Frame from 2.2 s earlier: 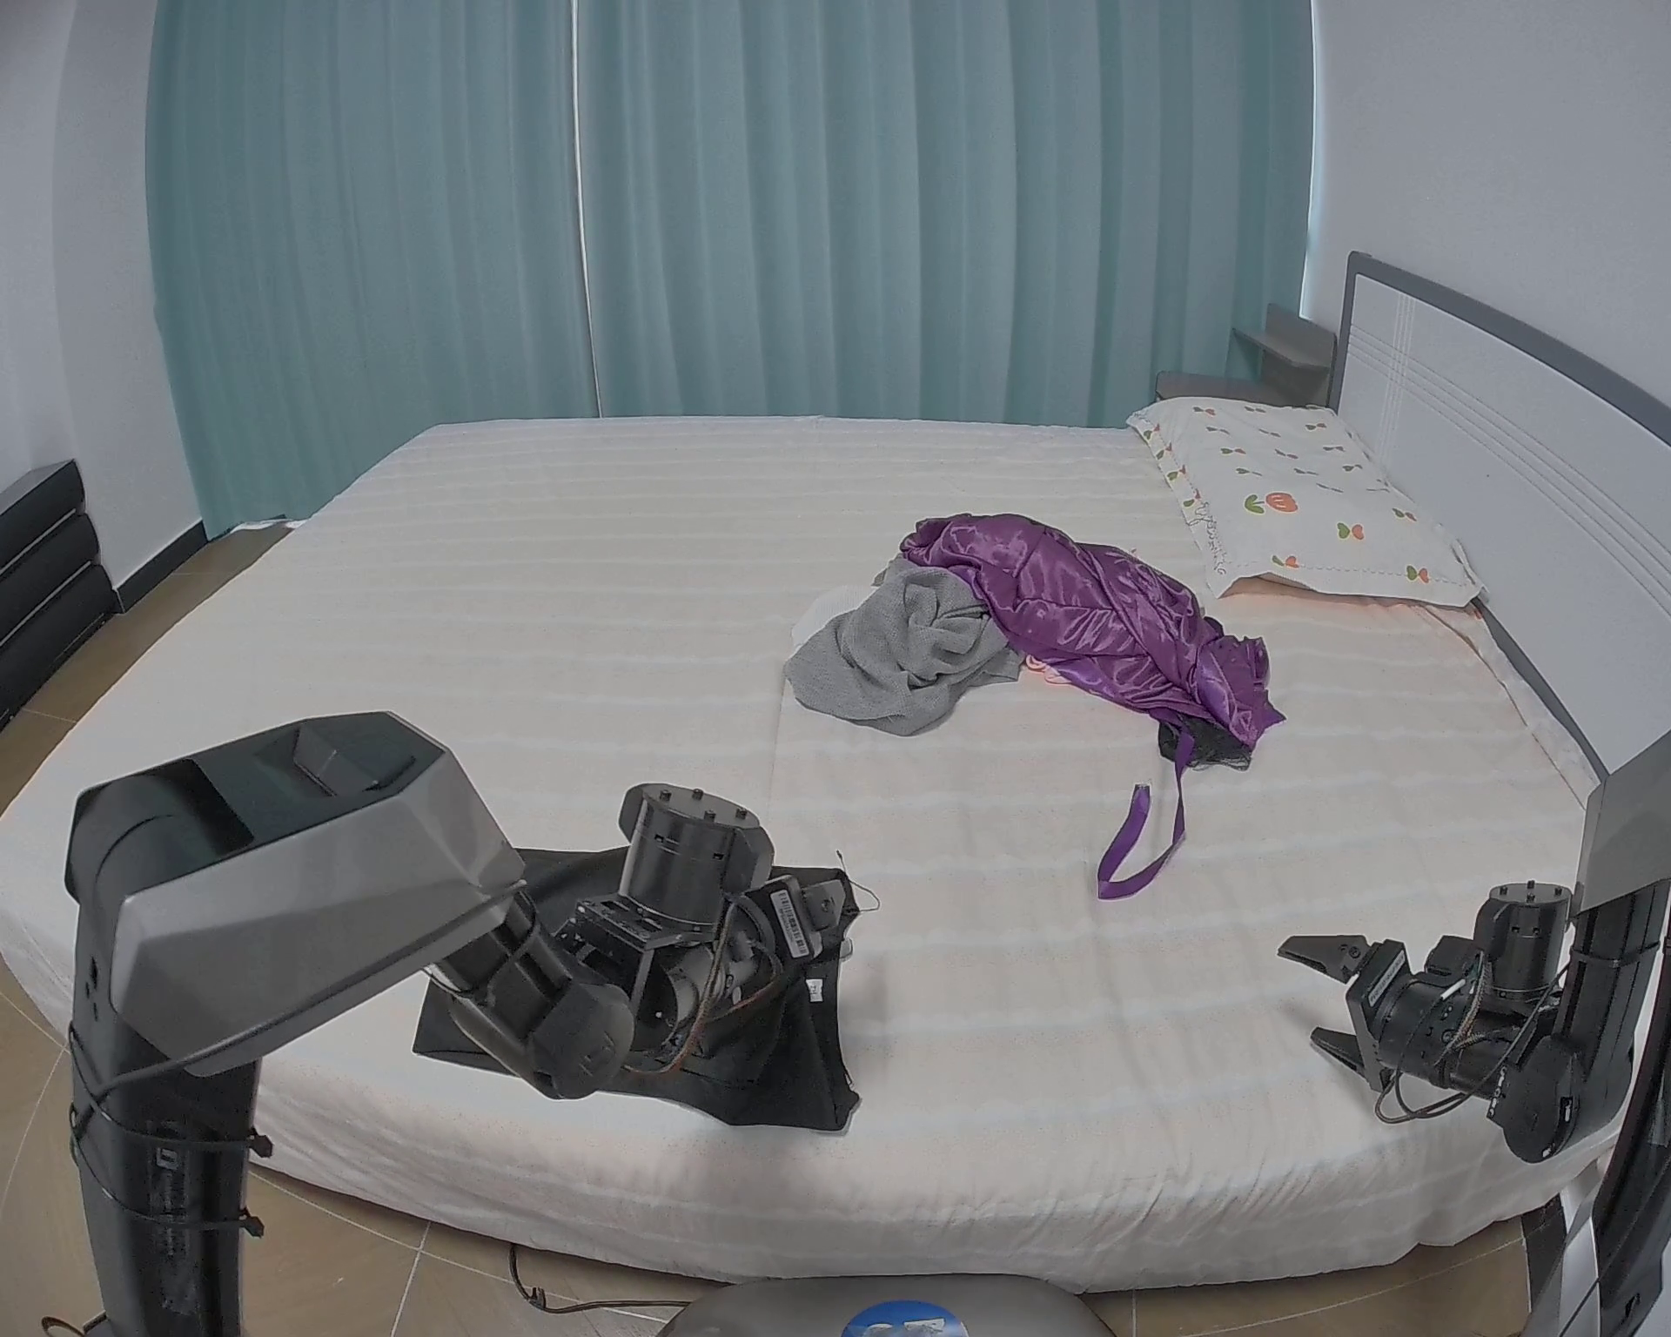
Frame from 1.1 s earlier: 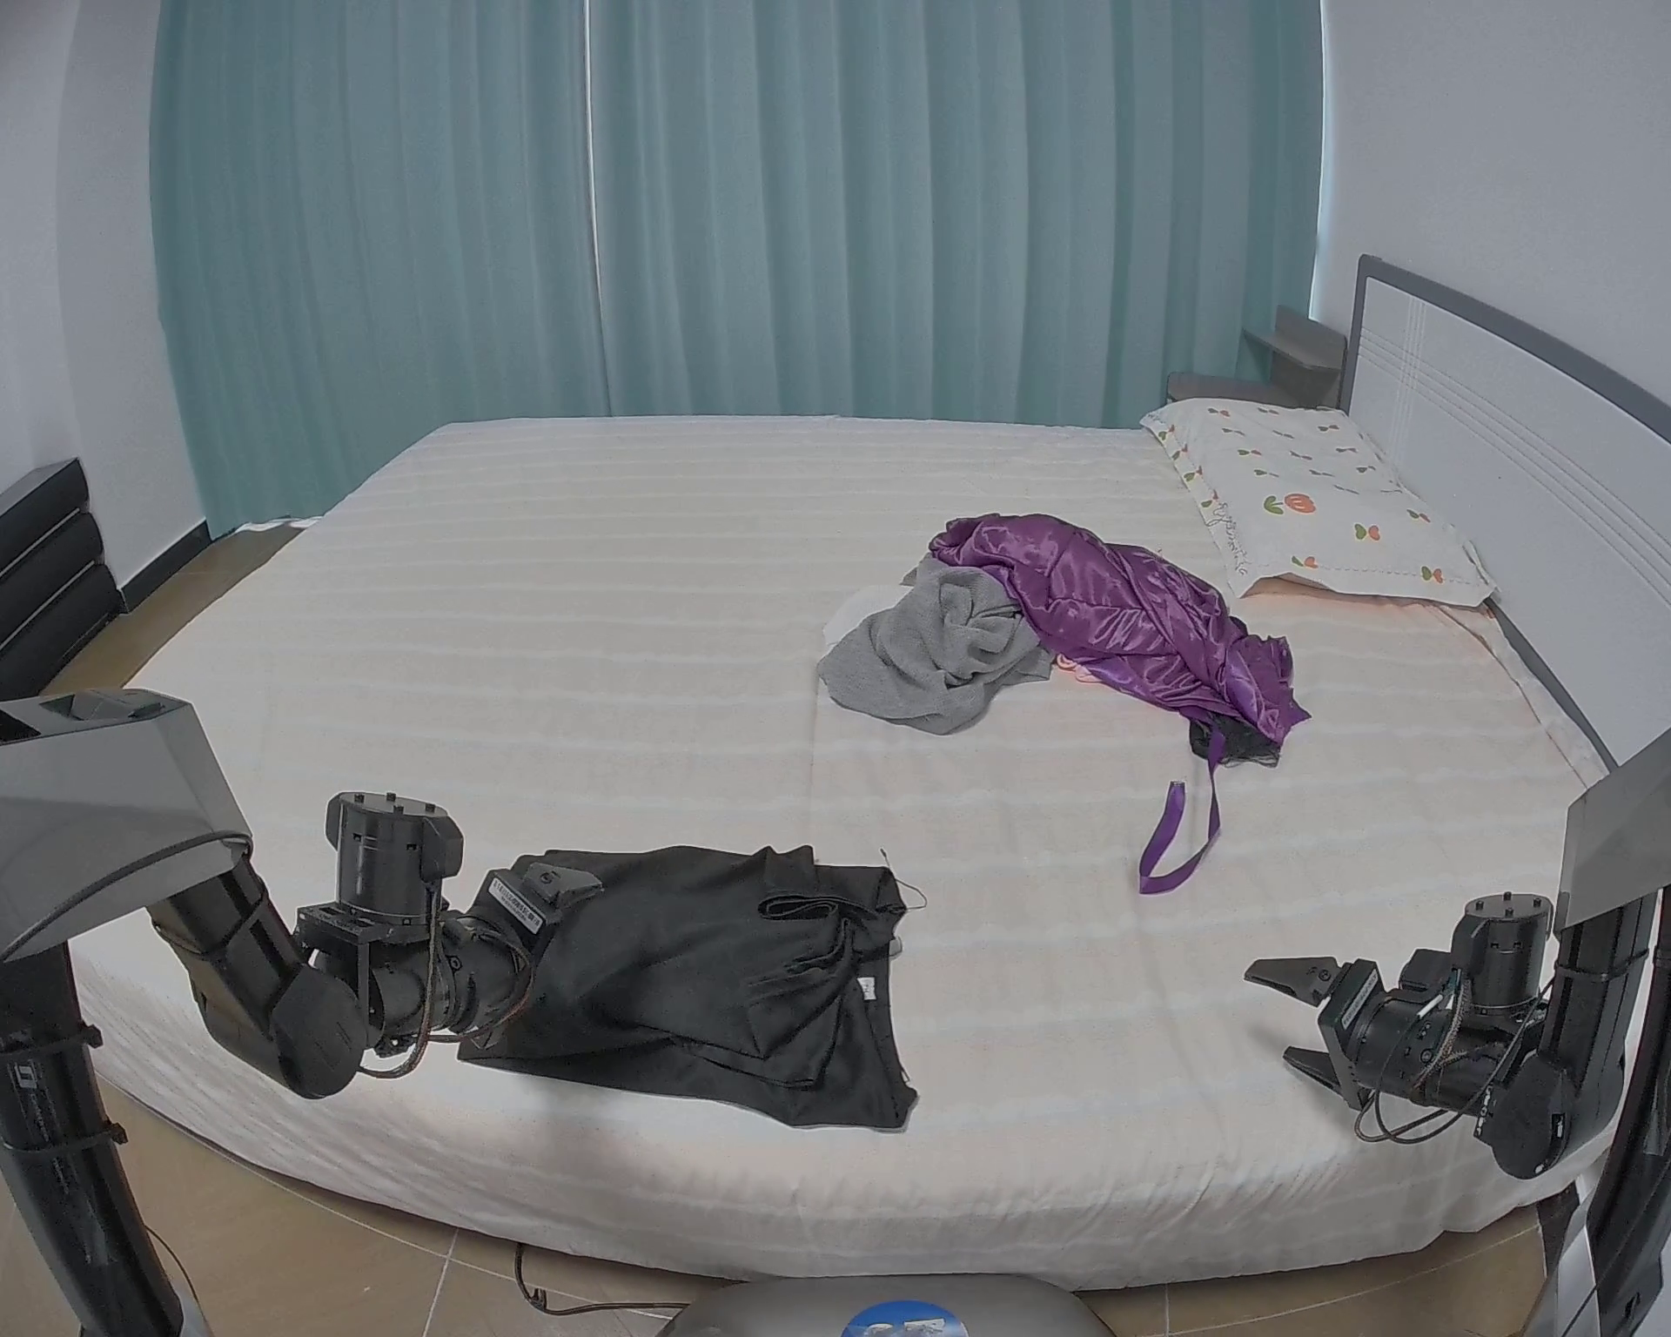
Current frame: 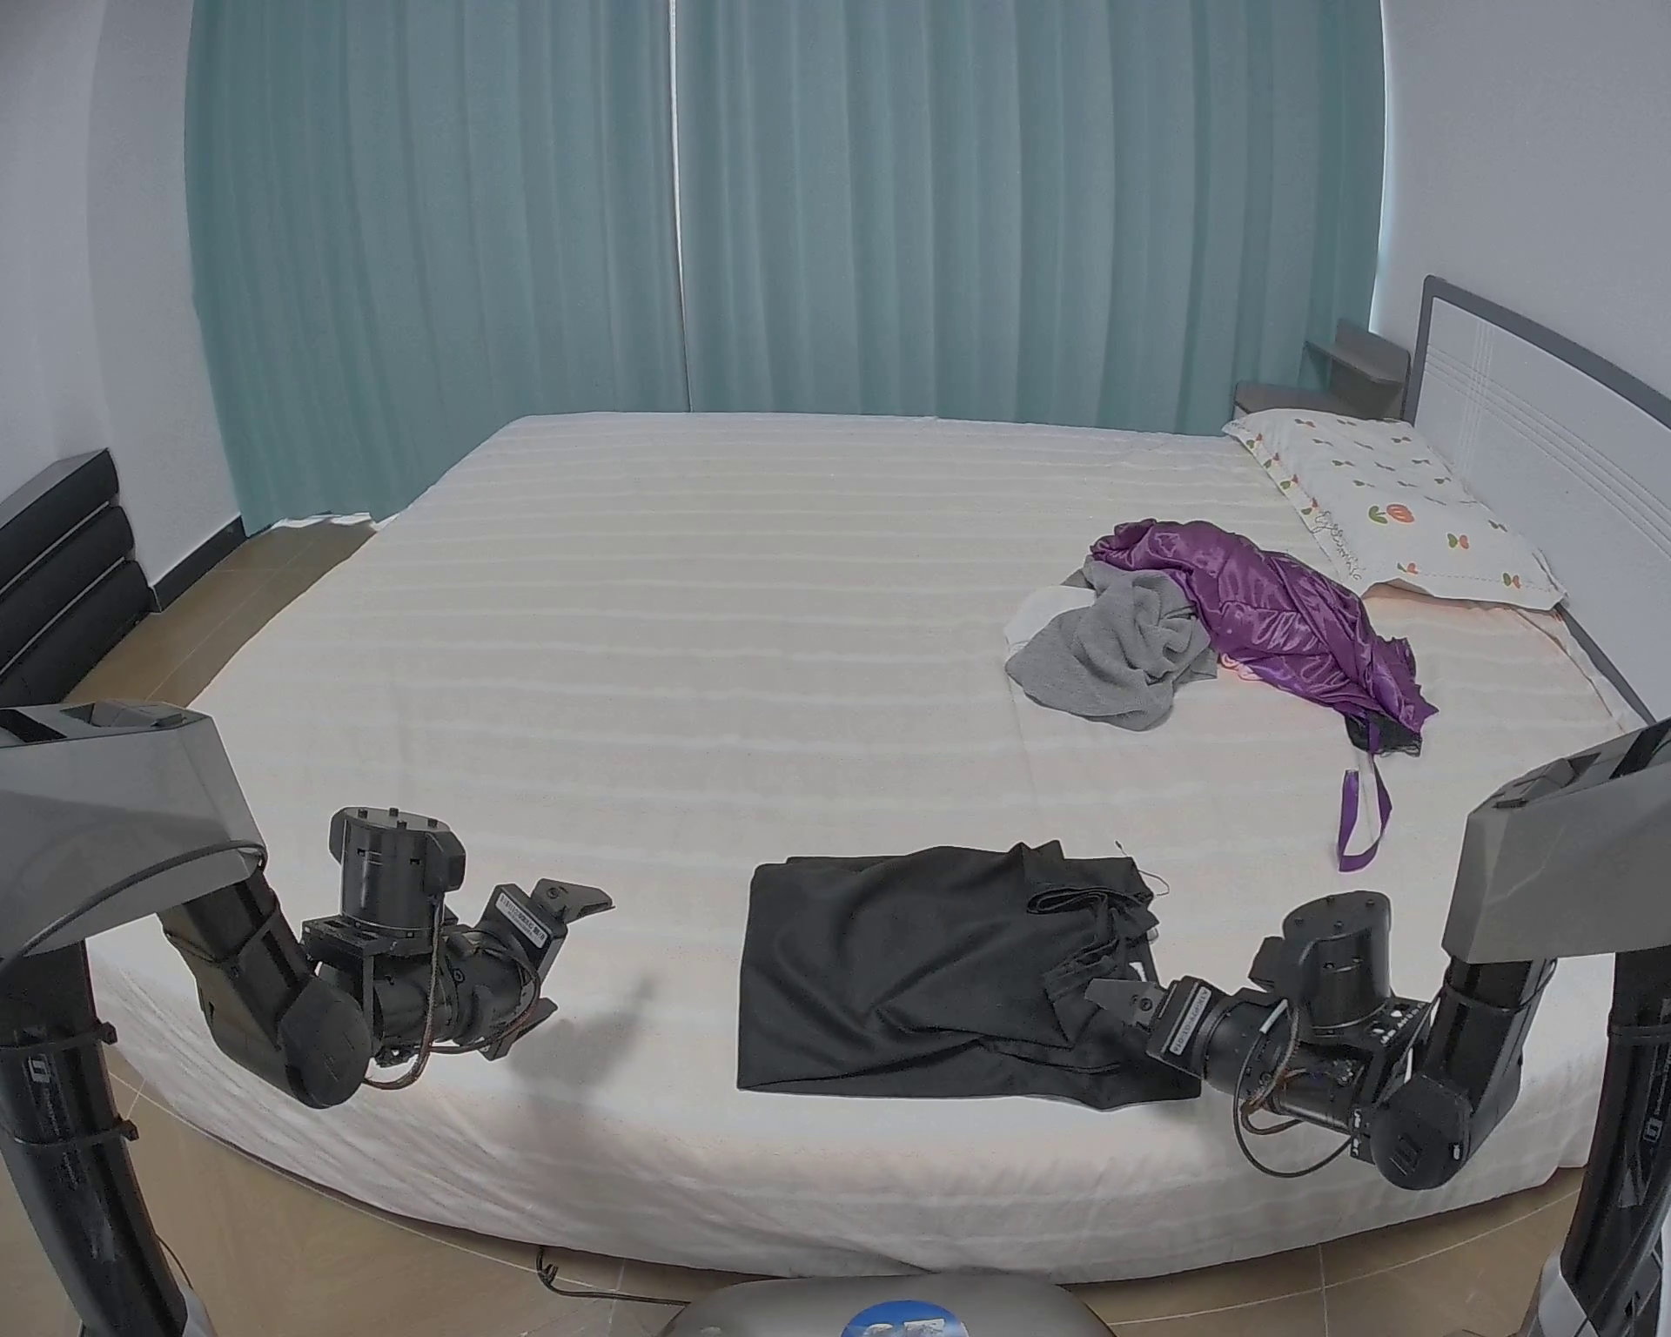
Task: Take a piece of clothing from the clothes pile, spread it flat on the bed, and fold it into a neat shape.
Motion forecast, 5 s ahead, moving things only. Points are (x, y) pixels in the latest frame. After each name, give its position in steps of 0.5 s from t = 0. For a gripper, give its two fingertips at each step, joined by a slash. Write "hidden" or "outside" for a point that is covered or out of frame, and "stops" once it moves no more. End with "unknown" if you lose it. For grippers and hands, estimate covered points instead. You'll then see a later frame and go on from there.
black folded trousers: (950, 977) (967, 981) (974, 987) stops
robot's right gripper: (1101, 987)/(1185, 1033) (1093, 954)/(1200, 974) (1078, 986)/(1189, 994) (1171, 1037)/(1280, 1031) (1168, 984)/(1271, 993) (1122, 970)/(1209, 996) (1169, 1011)/(1173, 1012) (1210, 1025)/(1215, 1025) (1148, 960)/(1232, 991) (1015, 875)/(1091, 937) (1025, 874)/(1097, 935)

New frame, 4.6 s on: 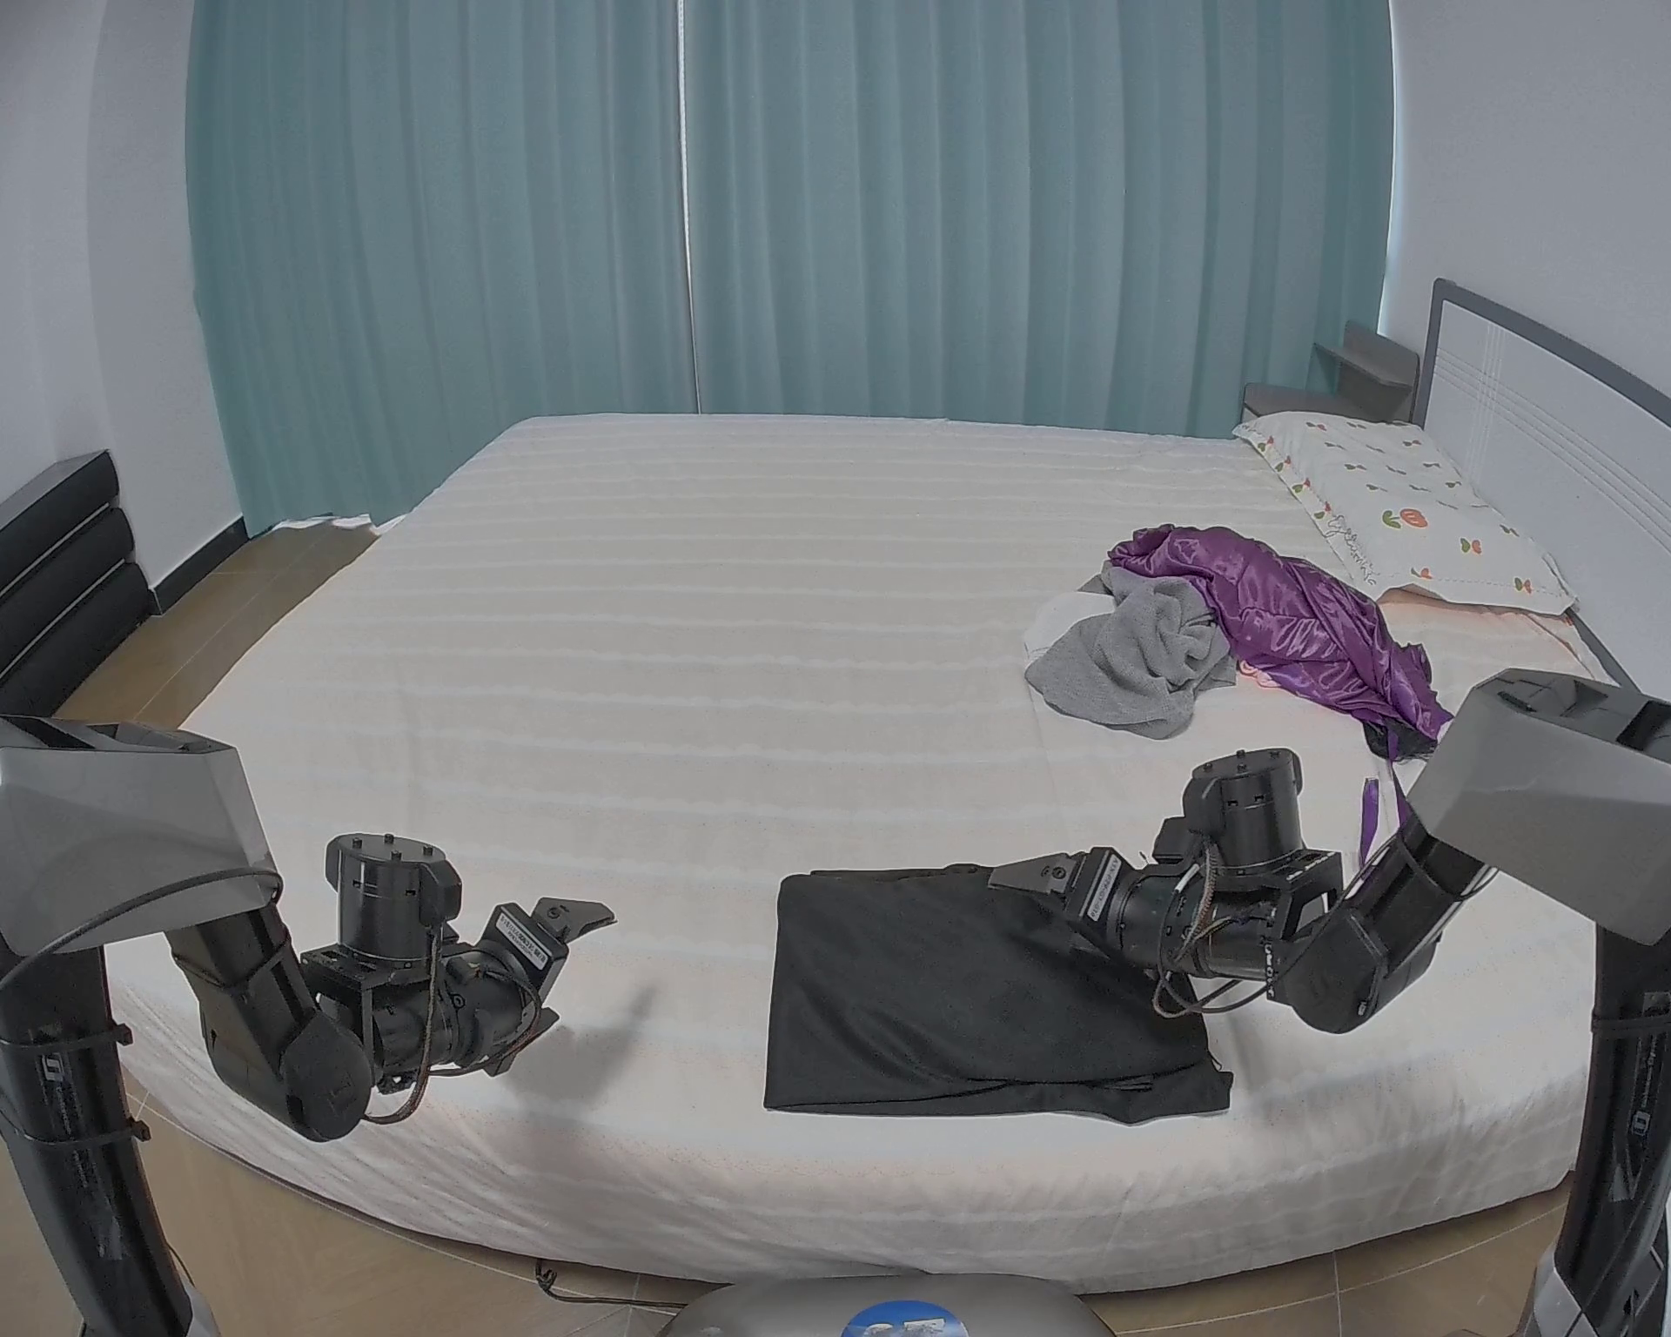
robot's right gripper: (1002, 877)/(1079, 938) (1052, 861)/(1120, 924) (1134, 804)/(1190, 873) (1098, 824)/(1157, 884) (1146, 863)/(1149, 866) (1158, 849)/(1172, 863) (1152, 858)/(1210, 917) (1153, 981)/(1221, 1009) (1149, 993)/(1202, 1006) (1200, 1006)/(1204, 1007) (1221, 1016)/(1225, 1016)

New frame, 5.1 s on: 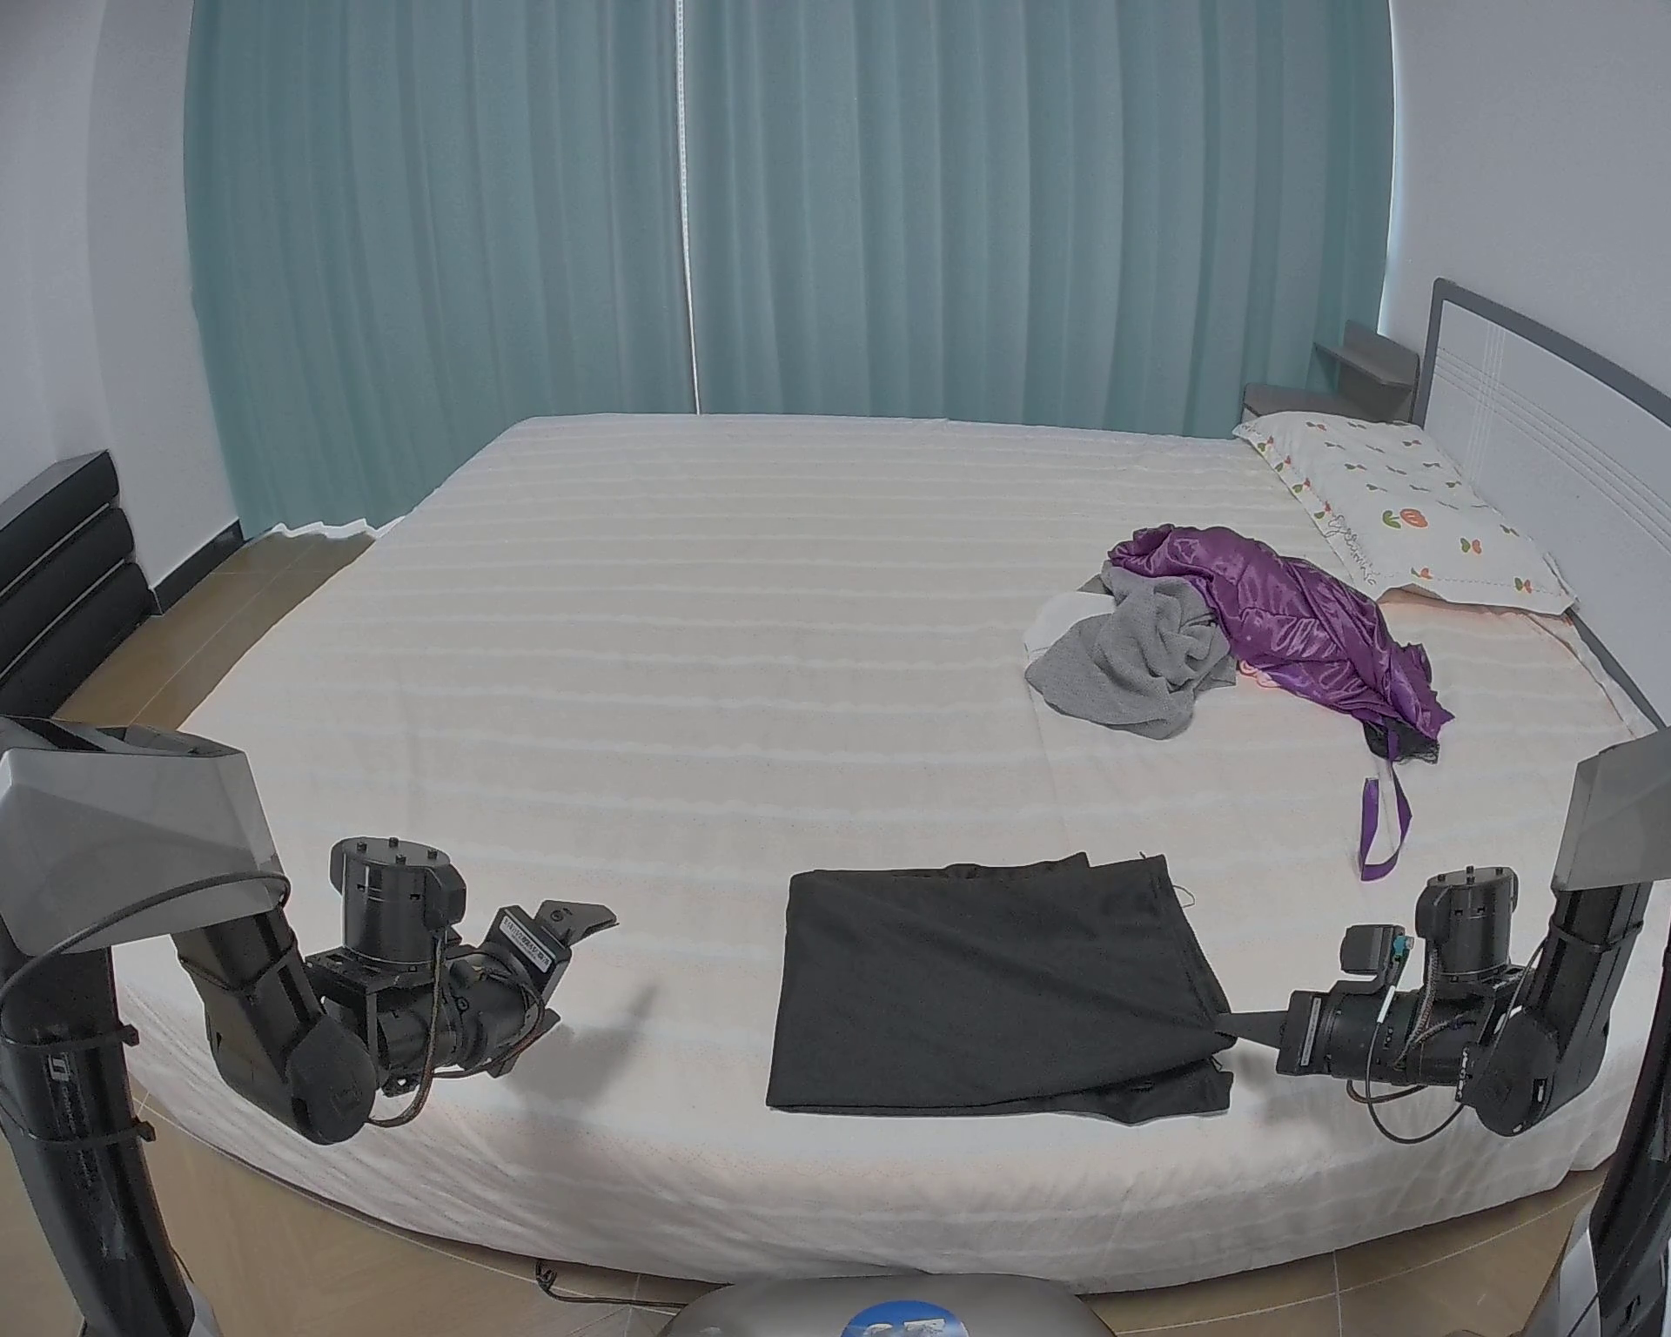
black folded trousers: (992, 990) (992, 990) (992, 990) (992, 990) (994, 985) (995, 984) (995, 984) (995, 984) (995, 984) (914, 992) (909, 1003)
robot's left gripper: (555, 1010)/(609, 915) (555, 1010)/(608, 915) (554, 1011)/(608, 916) (554, 1012)/(608, 917) (554, 1012)/(608, 917) (554, 1012)/(607, 918) (554, 1012)/(607, 917) (555, 1013)/(609, 919) (559, 1014)/(612, 920) (564, 1017)/(621, 925) (598, 972)/(670, 901)
robot's right gripper: (1222, 1021)/(1226, 1021) (1180, 1024)/(1245, 1025) (1138, 856)/(1206, 887) (1123, 852)/(1148, 867) (1156, 846)/(1161, 848) (1161, 847)/(1165, 850) (1140, 826)/(1201, 870) (1194, 836)/(1249, 891) (1251, 912)/(1293, 979) (1272, 908)/(1303, 987) (1265, 920)/(1296, 999)

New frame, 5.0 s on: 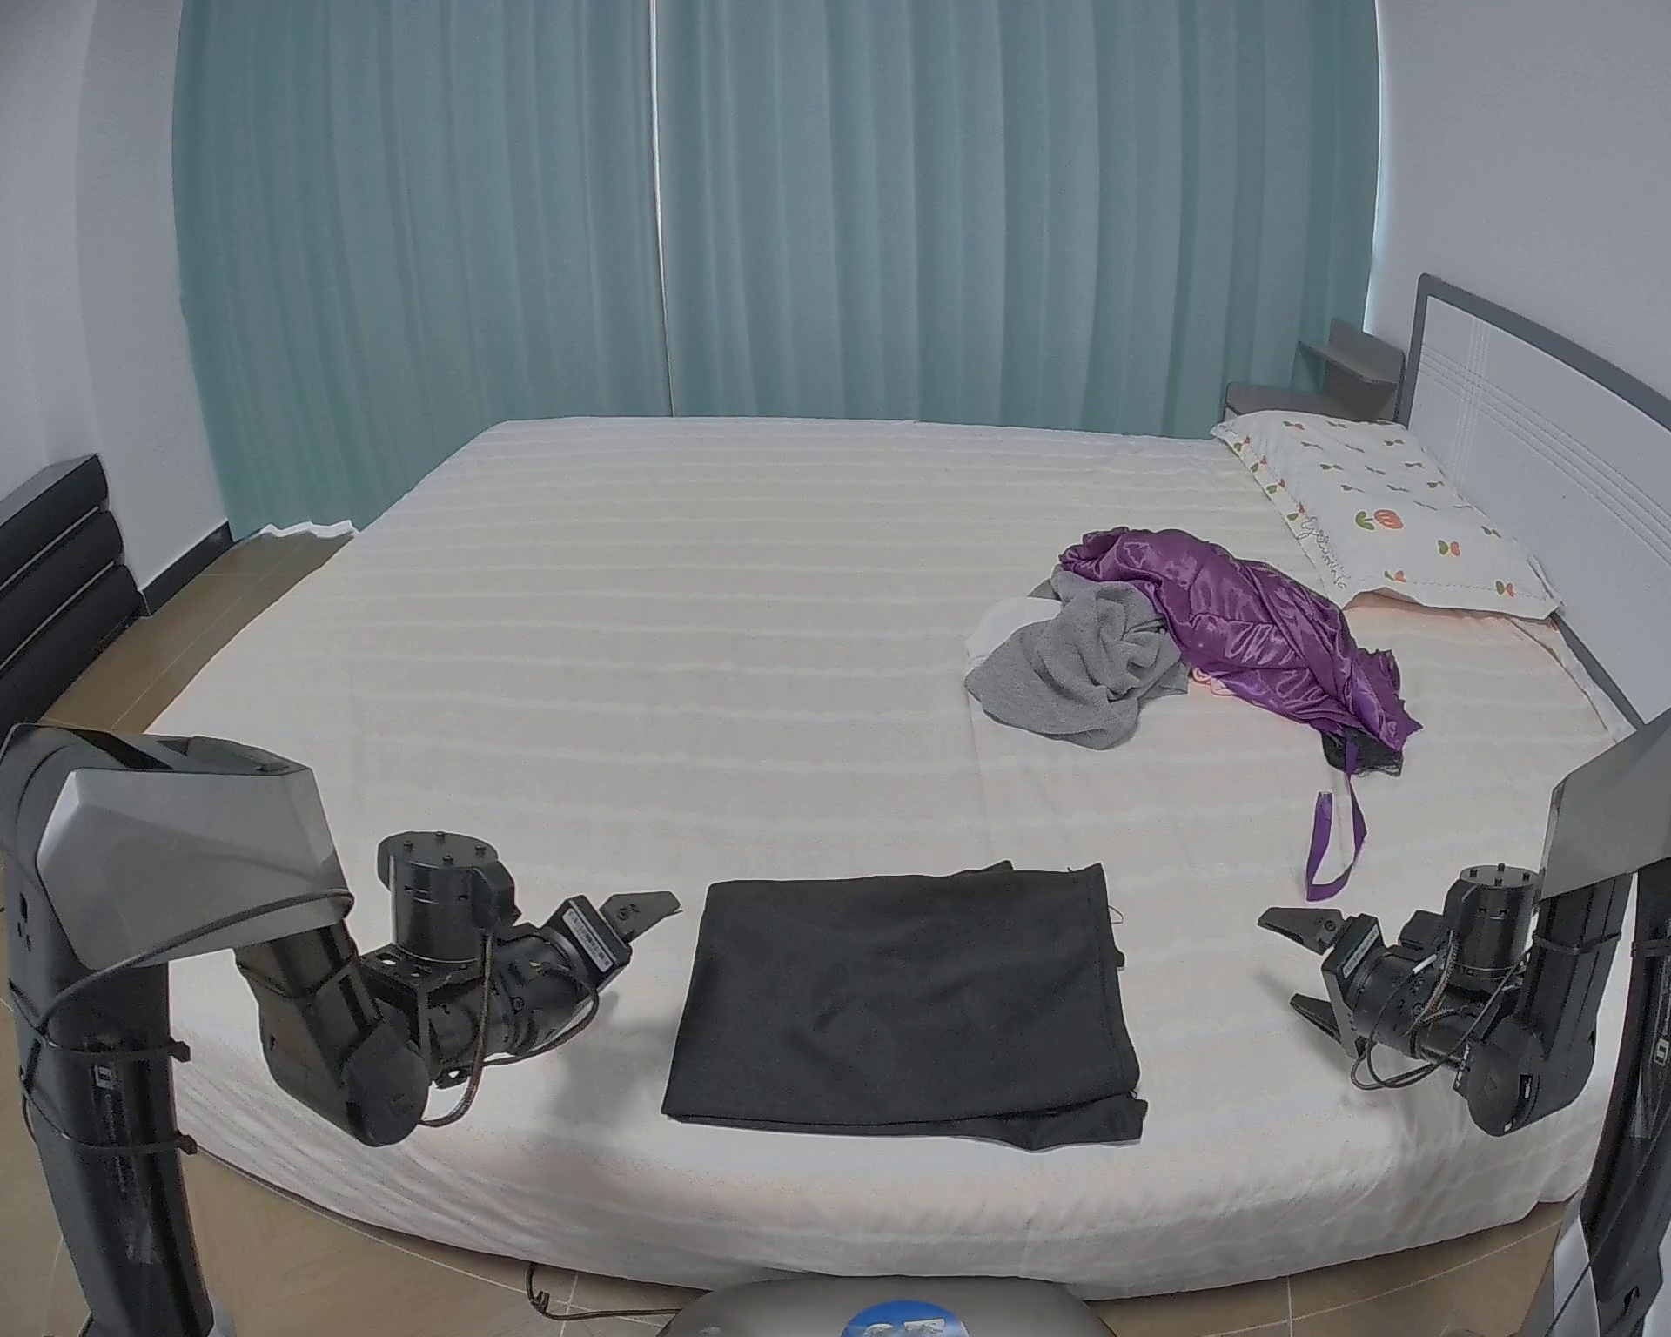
robot's left gripper: (598, 972)/(670, 901) (651, 960)/(734, 909) (679, 972)/(766, 930) (717, 959)/(724, 956) (714, 961)/(721, 958) (710, 954)/(716, 951) (699, 950)/(706, 947) (689, 958)/(696, 954) (670, 960)/(677, 956) stops

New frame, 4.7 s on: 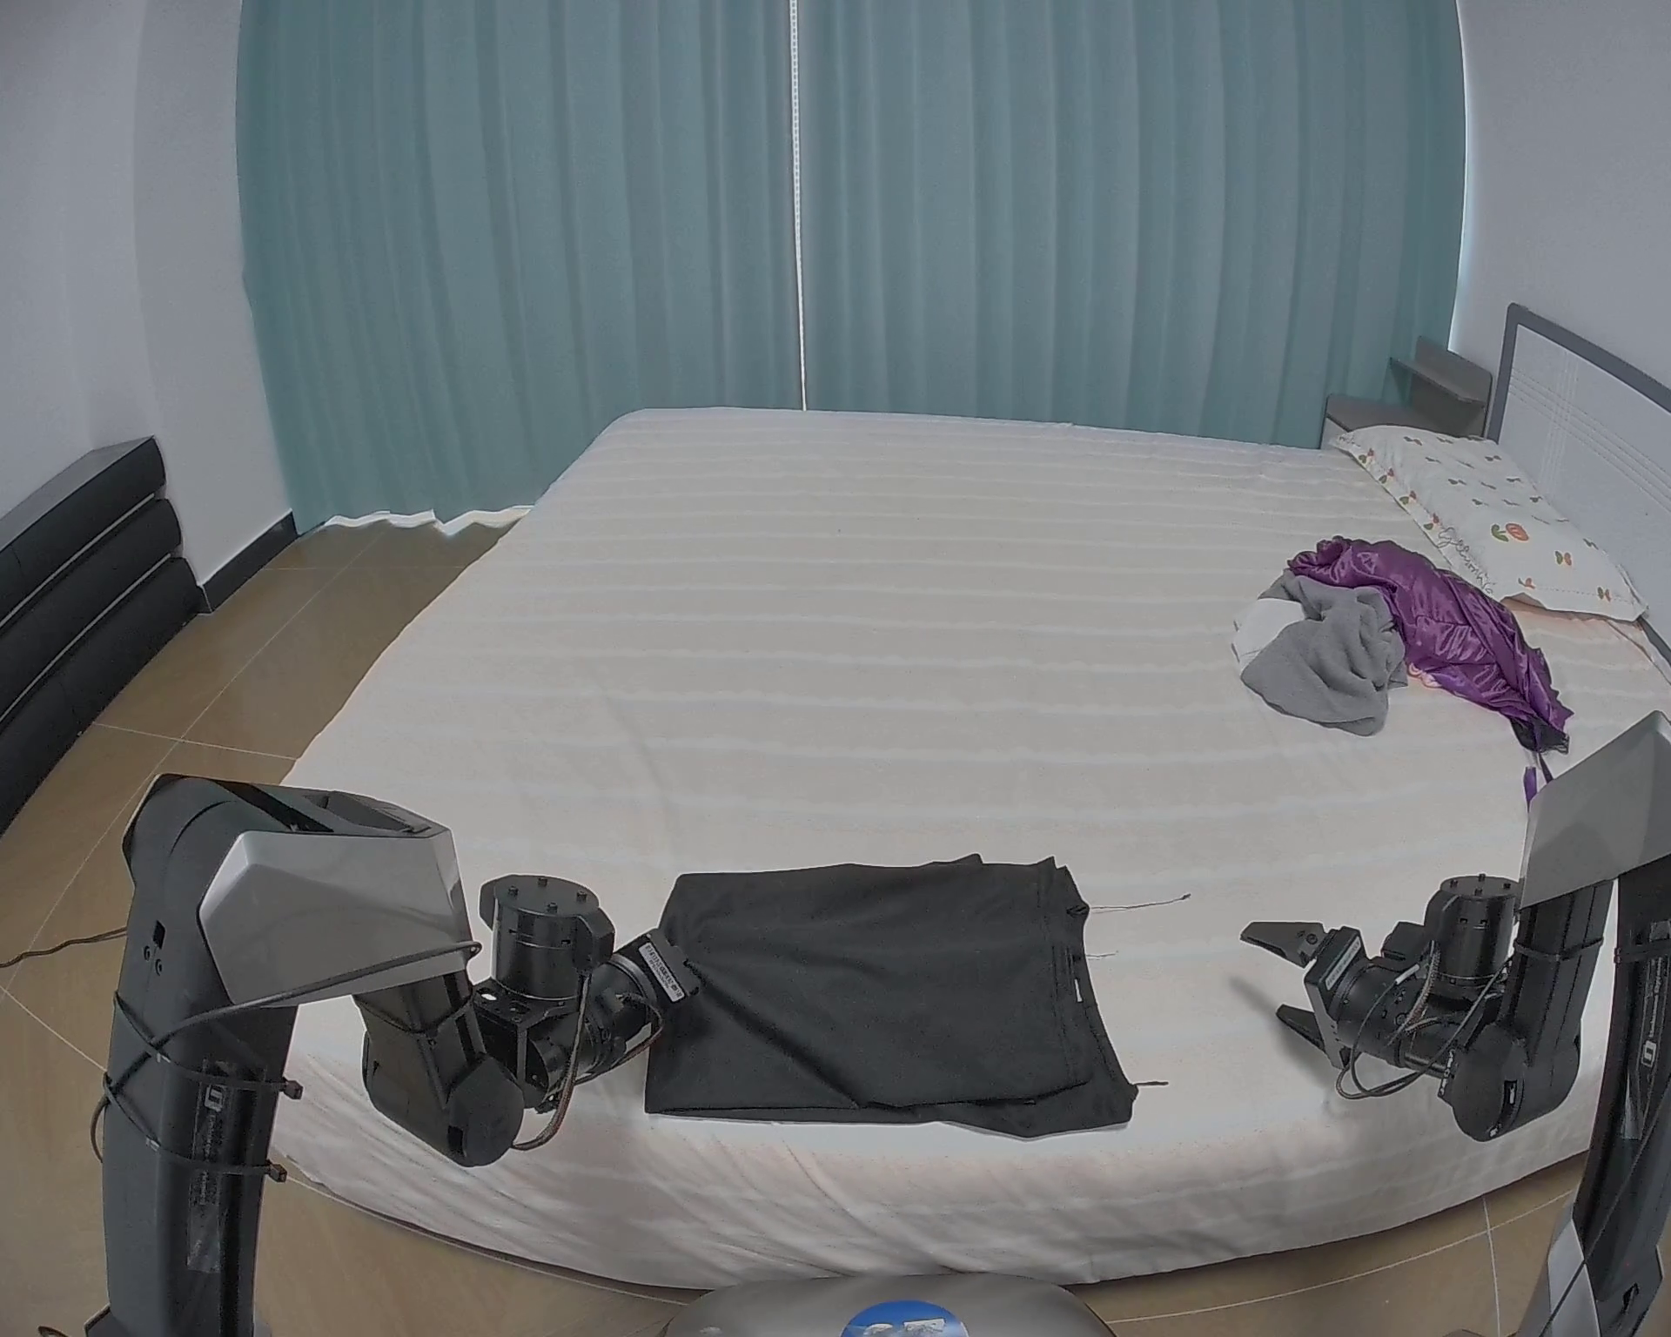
robot's left gripper: (663, 954)/(670, 950) (665, 962)/(671, 958) (625, 989)/(711, 933) (574, 885)/(649, 805) (355, 696)/(438, 598) (145, 727)/(224, 637) outside/(41, 841) outside outside (67, 1094)/(183, 1166) (55, 1093)/(162, 1146)
robot's right gripper: (1247, 934)/(1280, 1012) (1259, 898)/(1280, 987) (1252, 907)/(1276, 993) (1308, 835)/(1331, 923) (1473, 720)/(1492, 793) (1532, 938)/(1572, 932) (1552, 1099)/(1622, 992) (1625, 1130)/outside (1606, 1098)/outside (1566, 1130)/(1663, 1047) (1568, 1125)/(1656, 1066)

